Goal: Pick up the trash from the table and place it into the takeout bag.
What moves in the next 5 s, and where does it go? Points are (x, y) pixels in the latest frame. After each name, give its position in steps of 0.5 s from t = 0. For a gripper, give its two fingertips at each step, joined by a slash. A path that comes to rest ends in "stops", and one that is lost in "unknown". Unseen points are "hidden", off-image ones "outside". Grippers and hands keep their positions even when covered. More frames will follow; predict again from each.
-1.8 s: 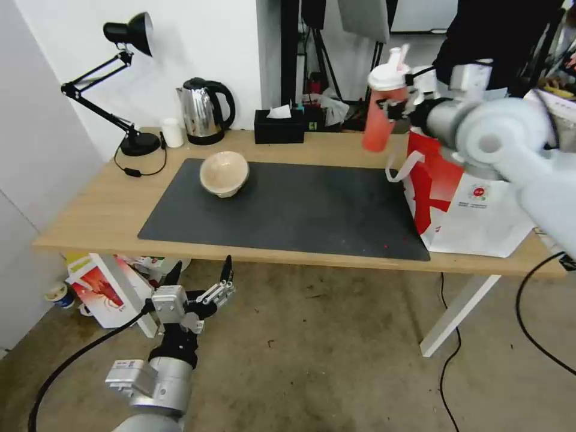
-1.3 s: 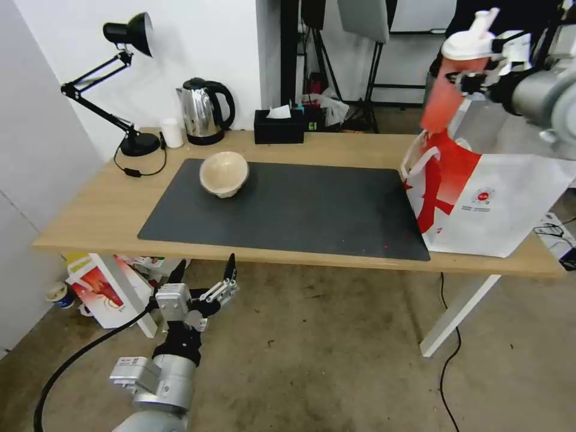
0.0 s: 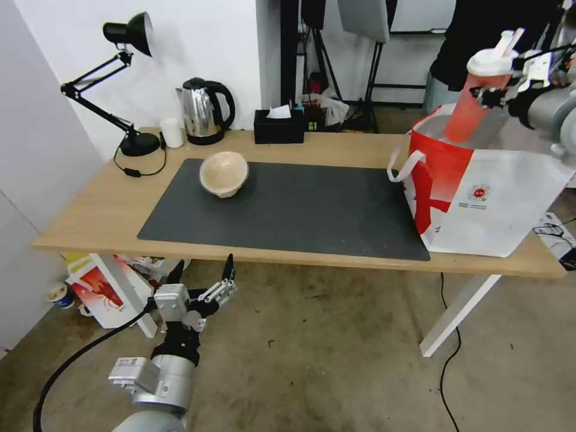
red drink cup with white lid: (480, 90) (487, 124) (489, 142) hidden hidden hidden hidden hidden hidden hidden hidden
robot's left gripper: (185, 262)/(231, 257) (184, 262)/(230, 256) (183, 261)/(230, 254) (182, 258)/(229, 252) (179, 257)/(226, 250) (175, 259)/(223, 252) stops
robot's right gripper: (475, 91)/(472, 90) (498, 119)/(479, 120) (531, 118)/(478, 123) (543, 117)/(481, 123) (543, 106)/(480, 110) (529, 79)/(465, 71) (512, 123)/(444, 121) (461, 182)/(399, 183) (454, 209)/(393, 210) (462, 249)/(403, 242) (449, 270)/(393, 263)

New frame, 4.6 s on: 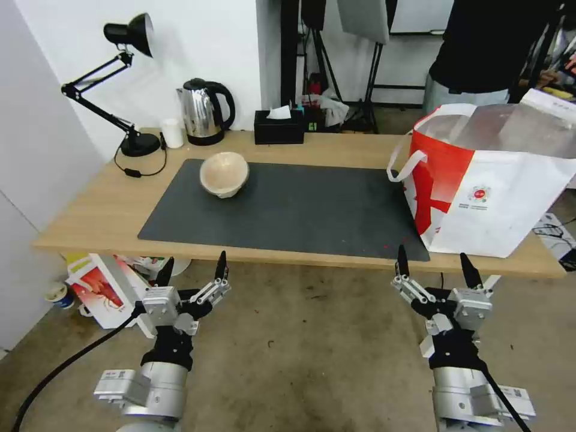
robot's left gripper: (175, 260)/(224, 254) (175, 261)/(223, 254) (173, 261)/(221, 255) (172, 261)/(220, 254) (171, 260)/(220, 254) (171, 260)/(220, 254) (171, 258)/(220, 253) (137, 237)/(183, 224) (149, 208)/(176, 184) (176, 193)/(194, 164) (191, 196)/(207, 167)
robot's right gripper: (461, 253)/(402, 246) (449, 272)/(393, 265) (450, 273)/(394, 267) (449, 275)/(392, 269) stops

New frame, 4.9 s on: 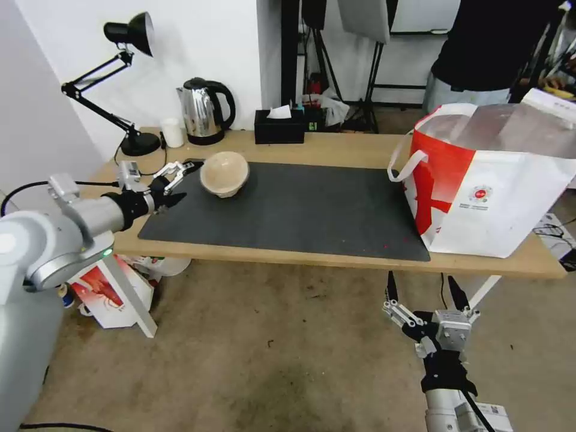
robot's left gripper: (186, 195)/(202, 165) (197, 197)/(214, 170) (196, 193)/(212, 167) (183, 192)/(200, 166) (174, 192)/(191, 167) (181, 190)/(197, 166) (188, 188)/(204, 164) (200, 188)/(217, 166) (209, 188)/(226, 166) (216, 189)/(232, 169) (218, 183)/(224, 176)

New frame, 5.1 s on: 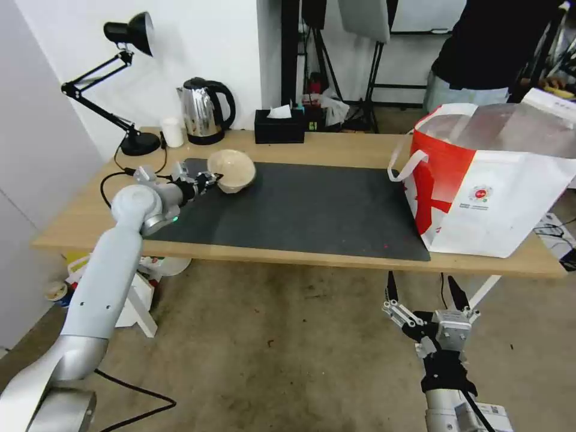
beige disposable bowl: (231, 171) (232, 174) (247, 135) (262, 96) (276, 58) (336, 58) (395, 59) (425, 69) (436, 85) (447, 102) (457, 110)
robot's left gripper: (217, 183)/(222, 177) (212, 181)/(212, 180) (205, 176)/(205, 176) (205, 134)/(205, 134) (246, 68)/(246, 68) (306, 34)/(306, 33) (365, 58)/(365, 58) (402, 78)/(402, 78) (426, 88)/(426, 88) (420, 99)/(420, 99) (420, 114)/(420, 114)

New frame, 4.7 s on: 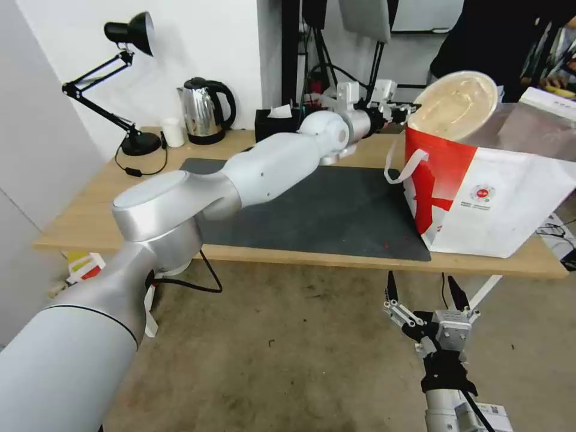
beige disposable bowl: (452, 108) (461, 112) (470, 115) (473, 117) (455, 123) stops
robot's left gripper: (419, 108)/(419, 108) (427, 116)/(428, 116) (442, 116)/(444, 116) (430, 113)/(452, 119) (419, 110)/(452, 120) (418, 105)/(452, 115) (420, 58)/(458, 66) (365, 22)/(400, 39) (211, 25)/(250, 44) (154, 95)/(195, 113) (161, 219)/(206, 226)

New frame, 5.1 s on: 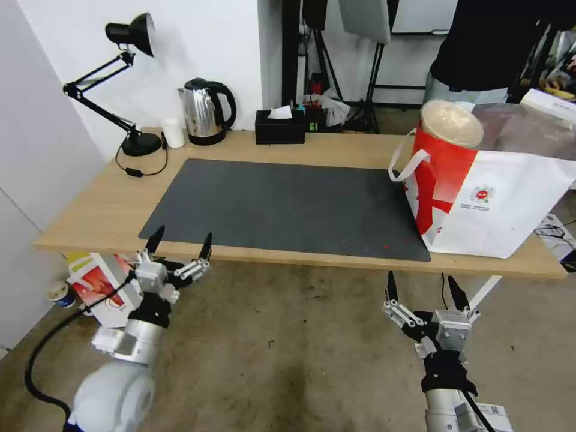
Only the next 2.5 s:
robot's left gripper: (165, 228)/(210, 235) (166, 241)/(212, 247) (172, 254)/(217, 259) (176, 262)/(219, 266) stops

